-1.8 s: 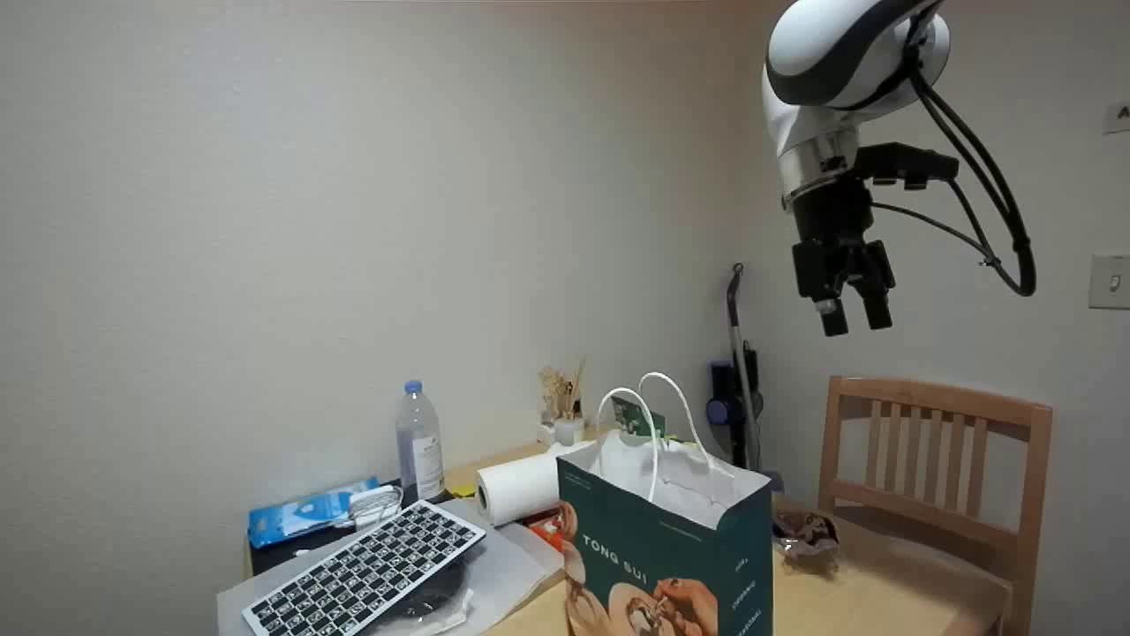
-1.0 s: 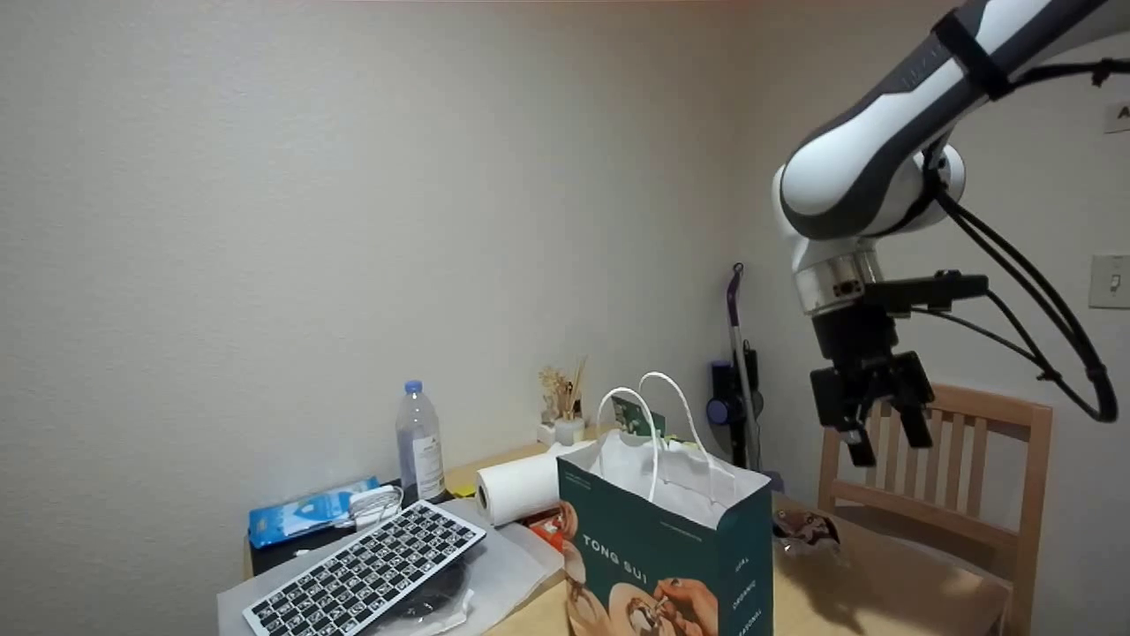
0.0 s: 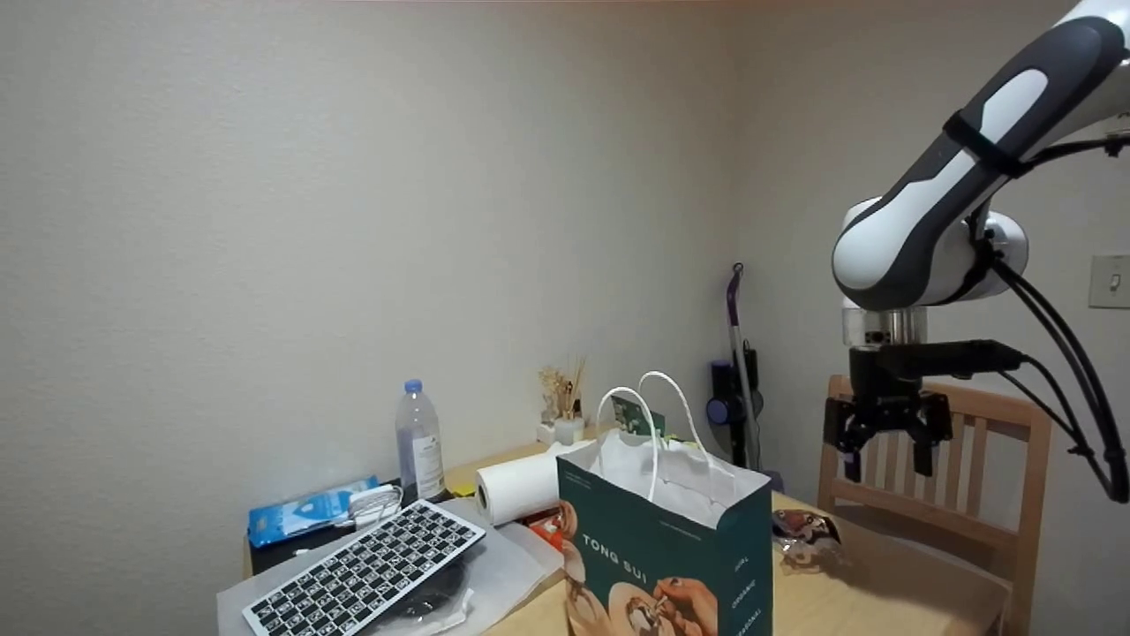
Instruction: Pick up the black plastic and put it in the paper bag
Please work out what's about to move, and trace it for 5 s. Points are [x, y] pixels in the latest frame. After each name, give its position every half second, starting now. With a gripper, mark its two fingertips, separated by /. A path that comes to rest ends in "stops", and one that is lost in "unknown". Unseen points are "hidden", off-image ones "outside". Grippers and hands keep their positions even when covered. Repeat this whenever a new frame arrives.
gripper: [922, 476]/[857, 482] [912, 471]/[847, 473] [905, 487]/[842, 493] [897, 503]/[838, 512] [886, 505]/[828, 515] [841, 530]/[790, 545] [826, 536]/[796, 546] [813, 534]/[810, 535] [797, 505]/[795, 506] [759, 428]/[757, 428] [763, 425]/[758, 426]

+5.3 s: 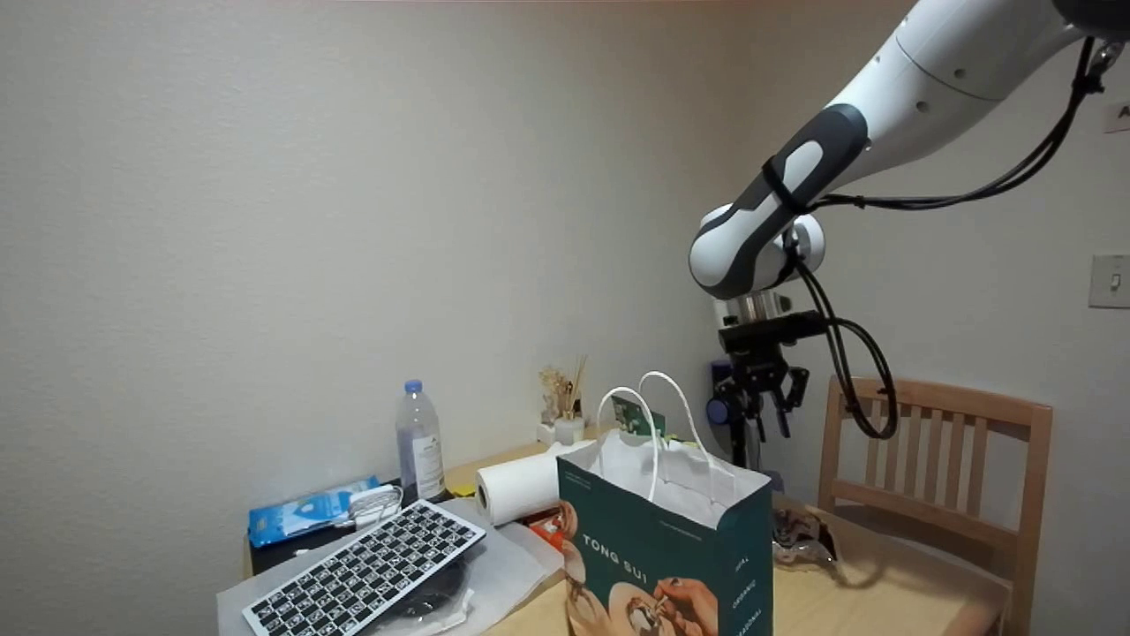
black plastic packet: [798, 539] [798, 539] [798, 539] [798, 539] [798, 539] [798, 539] [798, 539] [797, 540] [795, 542] [777, 517] [759, 475]
gripper: [786, 437]/[765, 441] [838, 467]/[790, 480] [836, 494]/[776, 506] [858, 555]/[796, 568] [840, 535]/[780, 545] [826, 523]/[768, 534] [845, 552]/[788, 566] [844, 568]/[811, 579] [833, 576]/[828, 578] [796, 536]/[792, 537] [772, 470]/[769, 471]

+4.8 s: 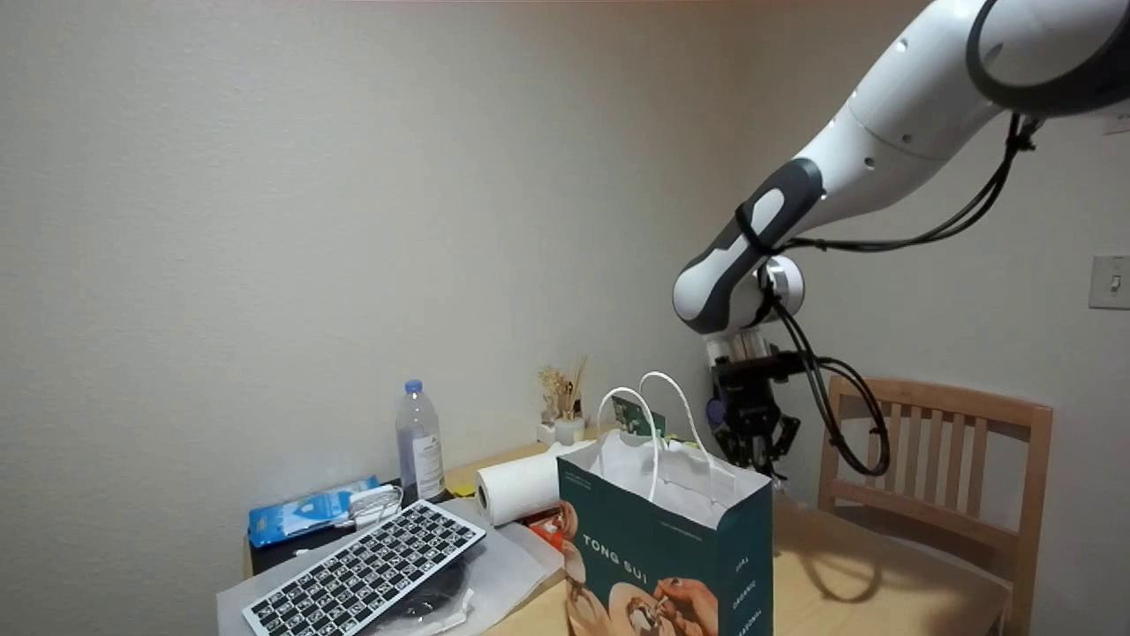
black plastic packet: [757, 482] [761, 464] [714, 437] [663, 409] [613, 382] [590, 311] [616, 339] [608, 377] [606, 390] [612, 367] [620, 357]
gripper: [774, 491]/[770, 491] [779, 471]/[776, 472] [735, 439]/[731, 439] [653, 402]/[650, 402] [623, 370]/[619, 369] [594, 297]/[590, 297] [624, 320]/[619, 320] [622, 334]/[617, 335] [618, 397]/[613, 398] [625, 382]/[620, 382] [627, 331]/[622, 331]

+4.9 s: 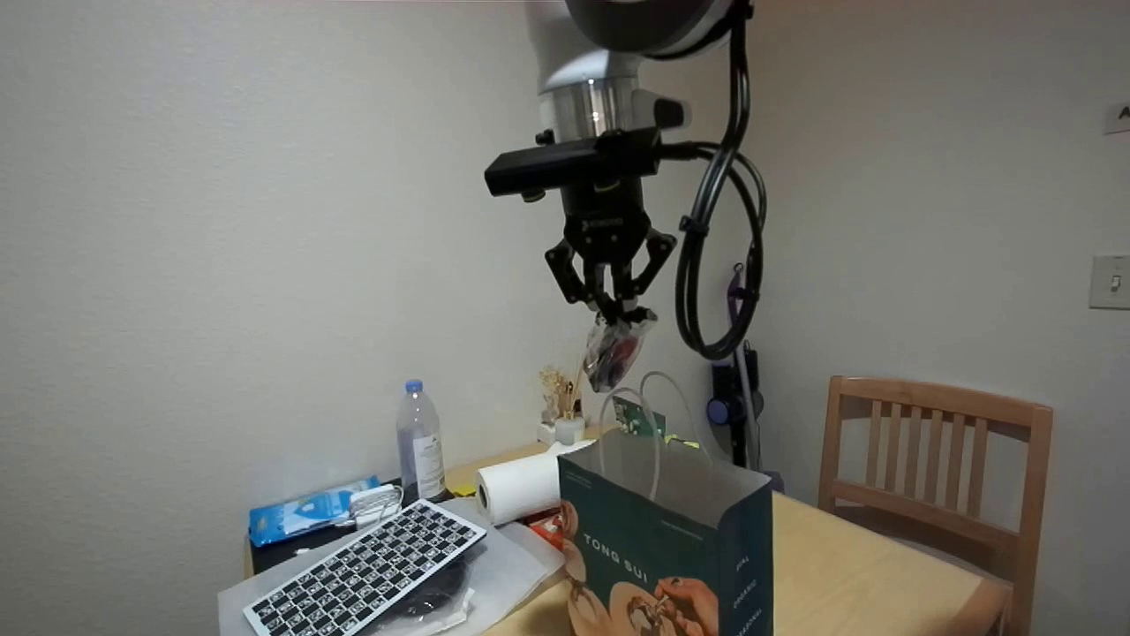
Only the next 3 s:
black plastic packet: [616, 350] [629, 378] [641, 408] [657, 467] [667, 505] hidden hidden
gripper: [624, 332]/[619, 332] [639, 356]/[634, 357] [657, 390]/[652, 391] [677, 396]/[653, 399] [697, 388]/[632, 396] [693, 343]/[611, 353] unknown

